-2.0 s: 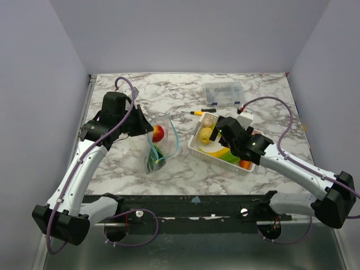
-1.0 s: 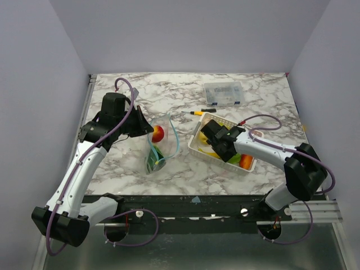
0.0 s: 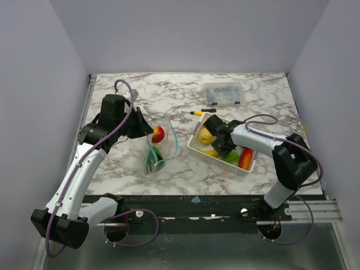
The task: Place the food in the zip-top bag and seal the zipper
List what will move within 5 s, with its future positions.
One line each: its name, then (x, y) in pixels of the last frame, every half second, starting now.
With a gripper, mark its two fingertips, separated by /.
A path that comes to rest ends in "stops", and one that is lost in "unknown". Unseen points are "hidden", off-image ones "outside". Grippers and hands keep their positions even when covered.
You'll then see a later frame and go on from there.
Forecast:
yellow banana: (213, 152) (218, 147) (214, 123) (181, 132) (164, 137) (164, 141) (166, 145) (167, 143) (170, 148) (172, 146) (172, 145)
dark green vegetable: (155, 159) (155, 159) (155, 160) (157, 160) (158, 161) (157, 161) (158, 160) (159, 160) (159, 160) stops
robot's right gripper: (217, 149)/(221, 154) (229, 140)/(234, 145) (213, 119)/(219, 119) (177, 129)/(180, 125) (159, 136)/(162, 134) (160, 139)/(163, 138) (159, 137)/(167, 136) (161, 139)/(173, 136) (159, 142)/(168, 138) (164, 146)/(174, 142) (173, 139)/(185, 134)

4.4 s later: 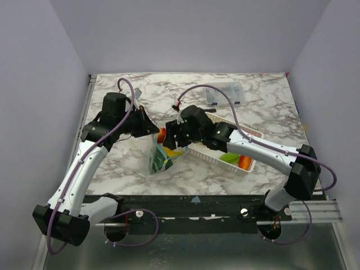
clear zip-top bag: (166, 147) (167, 147) (168, 146) (165, 137) (163, 138) (161, 139) (157, 142) (159, 141) (161, 141) stops
yellow banana: (172, 146) (172, 145) (172, 146) (167, 140) (165, 142) (163, 144) (158, 143) (159, 144) (160, 142) stops
dark green vegetable: (160, 161) (161, 161) (162, 161) (168, 156) (165, 158) (162, 160) (154, 161) (154, 161) (156, 161) (154, 161) (158, 162)
robot's left gripper: (159, 130)/(159, 130) (160, 129)/(160, 129) (160, 130)/(160, 130) (151, 123)/(151, 123) (150, 127)/(150, 127) (150, 126)/(151, 126) (153, 126)/(153, 126) stops
robot's right gripper: (163, 144)/(174, 140) (168, 143)/(179, 138) (183, 141)/(193, 138) (166, 127)/(166, 127) (167, 138)/(167, 138) (168, 130)/(168, 130) (163, 131)/(163, 131) (162, 132)/(169, 129) (184, 121)/(198, 118) (219, 127)/(235, 129) (224, 135)/(241, 139)

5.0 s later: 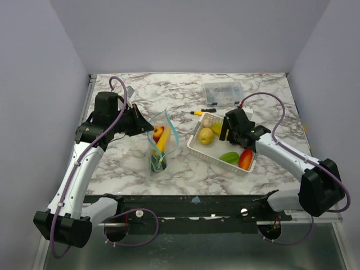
dark purple mangosteen: (235, 139) hidden hidden hidden (218, 123) (187, 128) (173, 139) (164, 145) (164, 144) (163, 143) (164, 150)
robot's right gripper: (224, 135)/(241, 139) (226, 137)/(243, 140) (229, 137)/(243, 139) (231, 133)/(243, 134) (215, 127)/(226, 127) (177, 136)/(184, 130) (163, 133)/(173, 128) (161, 132)/(175, 126) (178, 140)/(187, 137) (172, 136)/(172, 136) (172, 140)/(174, 139)

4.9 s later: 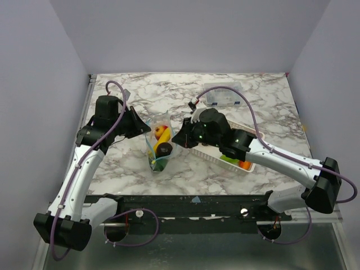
red-orange mango: (246, 159) (246, 159) (246, 159) (246, 159) (246, 159) (245, 158) (240, 150) (224, 132) (186, 137) (168, 142) (164, 138)
robot's right gripper: (172, 139)/(173, 139) (183, 131)/(194, 129) (217, 130)/(234, 133) (227, 144)/(242, 152) (242, 149)/(254, 155) (242, 152)/(252, 157) (241, 146)/(248, 149) (227, 127)/(234, 129) (188, 123)/(192, 123) (158, 140)/(164, 139) (167, 134)/(174, 135)

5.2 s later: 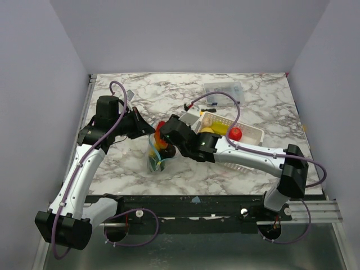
pale garlic bulb: (208, 122) hidden hidden (208, 122) hidden hidden hidden hidden (208, 118) (189, 131) (170, 145)
robot's right gripper: (162, 129)/(168, 131) (162, 128)/(175, 131) (183, 129)/(194, 129) (214, 119)/(225, 122) (206, 122)/(215, 125) (203, 122)/(212, 124) (203, 122)/(212, 124) (204, 122)/(211, 123) (206, 115)/(213, 117) (194, 125)/(199, 124) (162, 146)/(167, 143)

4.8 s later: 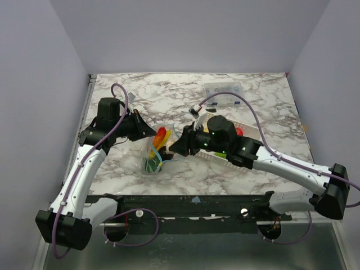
clear zip-top bag: (162, 149) (162, 149) (162, 149) (161, 149) (161, 149) (159, 145) (156, 135) (155, 133) (155, 135) (149, 134) (149, 150)
yellow banana: (160, 145) (160, 145) (160, 145) (160, 145) (160, 144) (158, 142) (154, 136) (152, 135) (152, 136) (148, 138) (151, 153)
dark purple mangosteen: (166, 154) (166, 154) (166, 154) (166, 154) hidden hidden (161, 131) (162, 133) (162, 135) hidden (146, 161)
red-orange mango: (159, 138) (159, 138) (159, 138) (159, 138) (159, 137) (155, 135) (146, 132) (143, 131) (144, 132) (140, 132) (146, 156)
pale garlic bulb: (171, 146) (170, 144) (167, 143) (167, 142) (168, 141) (164, 137) (156, 128) hidden (153, 129) hidden (142, 173)
dark green vegetable: (152, 165) (152, 165) (152, 165) (152, 165) (153, 165) (157, 161) (163, 152) (164, 152) (164, 155) (163, 148) (161, 144)
robot's left gripper: (156, 132)/(156, 132) (156, 132)/(156, 132) (156, 132)/(156, 132) (156, 132)/(156, 132) (156, 132)/(156, 132) (150, 131)/(150, 131) (125, 133)/(140, 132) (149, 134)/(162, 148) (157, 131)/(164, 145) (154, 138)/(154, 138) (153, 138)/(153, 138)
robot's right gripper: (170, 146)/(175, 143) (158, 142)/(172, 138) (161, 153)/(175, 147) (155, 167)/(168, 165) (153, 161)/(165, 162) (162, 153)/(162, 153) (170, 141)/(170, 141) (166, 139)/(166, 139) (165, 144)/(165, 143) (162, 142)/(164, 138) (164, 151)/(172, 140)

